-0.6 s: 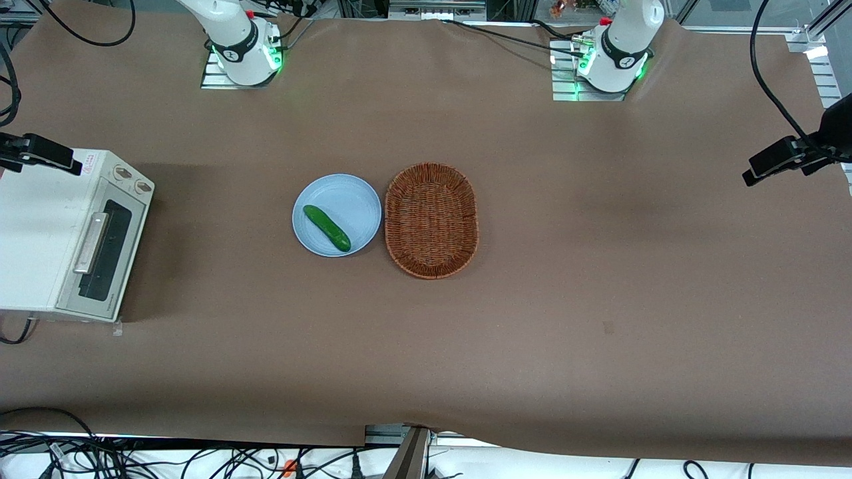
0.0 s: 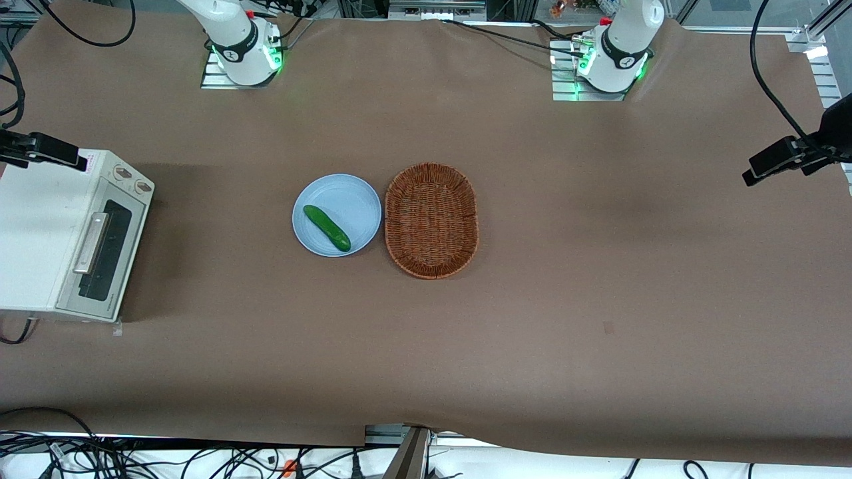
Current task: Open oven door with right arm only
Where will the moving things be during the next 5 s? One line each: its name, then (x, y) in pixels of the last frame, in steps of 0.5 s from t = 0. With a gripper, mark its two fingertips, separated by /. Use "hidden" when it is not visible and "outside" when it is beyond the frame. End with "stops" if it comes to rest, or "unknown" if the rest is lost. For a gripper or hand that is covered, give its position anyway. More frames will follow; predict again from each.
toaster oven door: (105, 253) (105, 253) (105, 253) (105, 253) (105, 253) (105, 253) (105, 253) (105, 253) (107, 253) (114, 252) (129, 253)
gripper: (30, 163)/(82, 166) (40, 159)/(91, 162) (58, 163)/(107, 165) (99, 181)/(140, 182) (149, 208)/(152, 207) (124, 222)/(124, 222) (91, 222)/(92, 222) (88, 228)/(89, 228) (95, 230)/(95, 229) (120, 234)/(120, 234) (157, 243)/(157, 243)

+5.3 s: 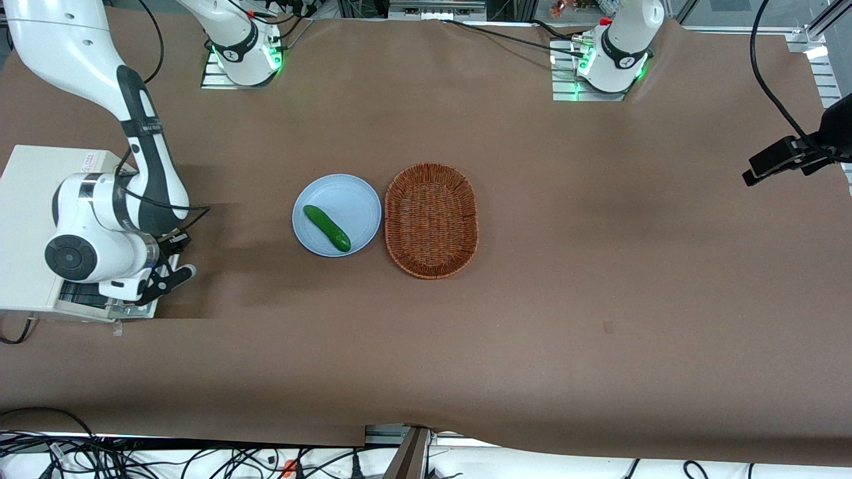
toaster oven door: (142, 255) (156, 261) stops
gripper: (178, 250)/(179, 250) (195, 256)/(195, 256) (200, 255)/(200, 255) (209, 252)/(209, 252) (190, 255)/(204, 252) (142, 253)/(177, 241) (107, 232)/(145, 220) (82, 206)/(125, 198) (50, 181)/(99, 181) (30, 172)/(82, 174) (25, 170)/(78, 172)

